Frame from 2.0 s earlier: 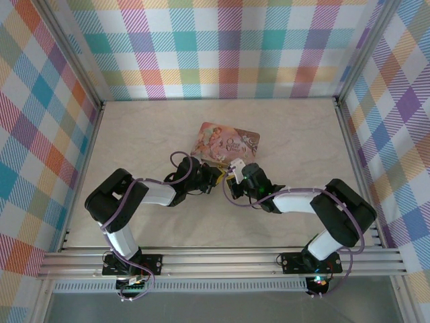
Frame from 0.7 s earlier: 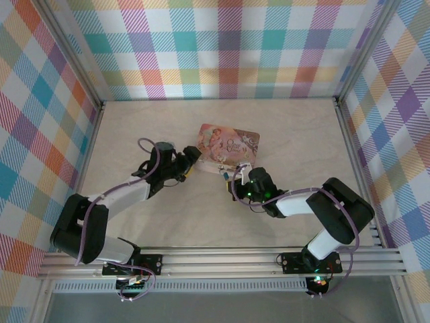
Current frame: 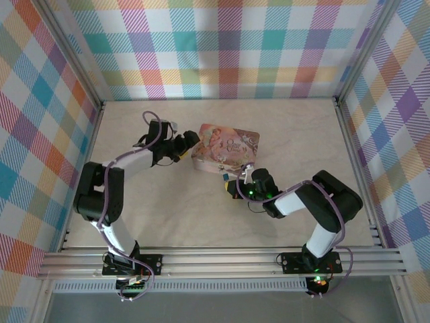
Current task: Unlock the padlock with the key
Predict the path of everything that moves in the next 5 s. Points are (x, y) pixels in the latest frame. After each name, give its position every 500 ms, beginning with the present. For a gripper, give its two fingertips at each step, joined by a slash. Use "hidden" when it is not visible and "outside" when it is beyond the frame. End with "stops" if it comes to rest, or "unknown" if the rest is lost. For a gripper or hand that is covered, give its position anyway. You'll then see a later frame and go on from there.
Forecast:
pink illustrated tin box: (226, 149) (226, 148) (226, 148) (226, 148) (224, 148) (221, 148) (218, 149) stops
small silver key: (227, 181) (227, 181) (225, 181) (219, 177) stops
robot's left gripper: (187, 151)/(198, 140) (193, 153)/(203, 146) (193, 153)/(202, 147) (192, 154)/(201, 148) (190, 157)/(199, 152) (190, 163)/(200, 158) (187, 169)/(198, 163) (196, 146)/(208, 141) (205, 151)/(215, 146) stops
robot's right gripper: (227, 184)/(227, 184) (227, 183)/(227, 183) (227, 183)/(227, 183) (231, 182)/(236, 182) (239, 170)/(246, 171) (238, 160)/(246, 161) (239, 160)/(246, 161) (228, 169)/(237, 168) (222, 168)/(230, 168) (220, 169)/(227, 168) (219, 169)/(224, 168)

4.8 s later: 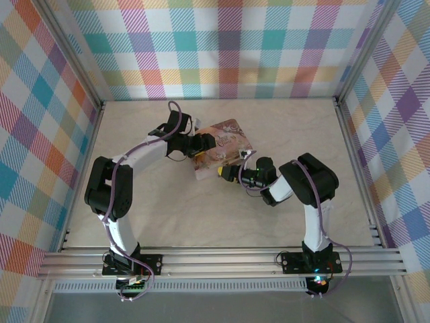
pink illustrated tin box: (217, 147) (217, 148) (217, 148) (217, 149) (217, 149) (215, 150) (215, 151) (215, 151) (214, 151) (212, 151) (208, 152)
small blue padlock: (220, 171) (220, 173) (222, 174) (223, 174) (224, 175) (225, 174) (226, 173) (227, 171) (228, 167) (230, 160) (237, 153)
small silver key: (218, 176) (218, 178) (220, 179) (221, 180) (223, 182) (223, 181) (224, 180) (225, 177) (225, 174) (228, 166) (234, 158)
robot's left gripper: (205, 151)/(215, 146) (205, 151)/(215, 146) (205, 151)/(215, 146) (205, 151)/(215, 146) (204, 151)/(215, 147) (204, 156)/(214, 153) (204, 158)/(215, 155) (205, 158)/(216, 154) (207, 161)/(217, 157) (206, 162)/(217, 158) (203, 163)/(214, 159)
robot's right gripper: (219, 169)/(225, 168) (220, 170)/(224, 170) (221, 172)/(224, 171) (223, 172)/(224, 171) (226, 172)/(226, 172) (227, 170)/(228, 170) (230, 168)/(230, 168) (231, 165)/(231, 165) (231, 162)/(231, 162) (232, 157)/(232, 157) (239, 147)/(240, 147)

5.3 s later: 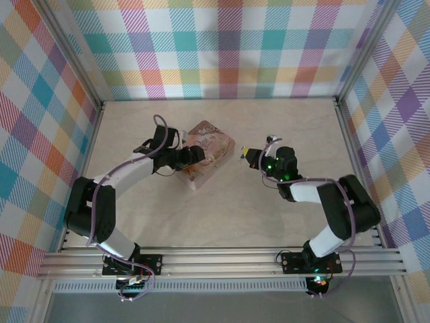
pink illustrated tin box: (203, 154) (199, 150) (196, 147) stops
small blue padlock: (243, 155) (247, 179) (251, 201) (247, 202) stops
small silver key: (240, 161) (246, 185) (251, 207) (247, 208) stops
robot's left gripper: (192, 162)/(203, 157) (184, 153)/(196, 147) (176, 148)/(191, 141) (155, 149)/(173, 141) (139, 149)/(158, 140) (137, 152)/(156, 143) (135, 153)/(155, 144) (135, 153)/(154, 144) stops
robot's right gripper: (246, 150)/(246, 150) (253, 172)/(253, 172) (252, 194)/(252, 195) (246, 195)/(246, 195) (245, 195)/(245, 195) (244, 196)/(246, 196) (245, 194)/(251, 195) (249, 180)/(261, 179) (261, 165)/(284, 163) (284, 155)/(308, 157) (286, 159)/(309, 161)

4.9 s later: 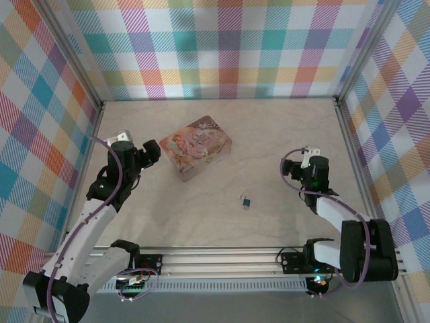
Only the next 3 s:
robot's left gripper: (132, 153)/(151, 144) (132, 156)/(152, 147) (133, 166)/(154, 158) (127, 167)/(150, 160) (134, 162)/(157, 160) stops

